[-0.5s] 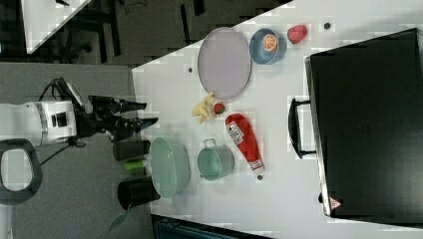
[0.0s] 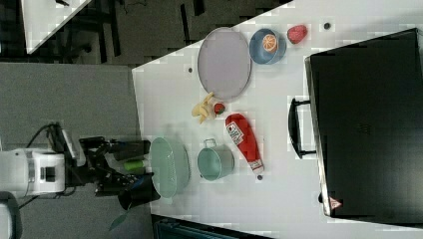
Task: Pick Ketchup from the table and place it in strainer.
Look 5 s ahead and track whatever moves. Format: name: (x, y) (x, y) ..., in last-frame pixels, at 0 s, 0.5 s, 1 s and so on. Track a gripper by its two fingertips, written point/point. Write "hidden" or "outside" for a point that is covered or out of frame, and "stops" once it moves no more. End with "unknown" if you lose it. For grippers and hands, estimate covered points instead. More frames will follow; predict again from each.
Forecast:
red ketchup bottle: (245, 141) (245, 141) (245, 141) (245, 141) (245, 141) (241, 141) (237, 141) (219, 146) (186, 156) (153, 166) (149, 172)
robot gripper: (150, 147)/(153, 174) (176, 141)/(174, 161) (202, 135)/(196, 148) (228, 130)/(216, 137) (247, 132)/(234, 138) (250, 133)/(237, 138) (246, 134)/(234, 138) (228, 139)/(219, 142) (195, 150)/(187, 152) (161, 160)/(155, 162) (158, 168)/(152, 168)

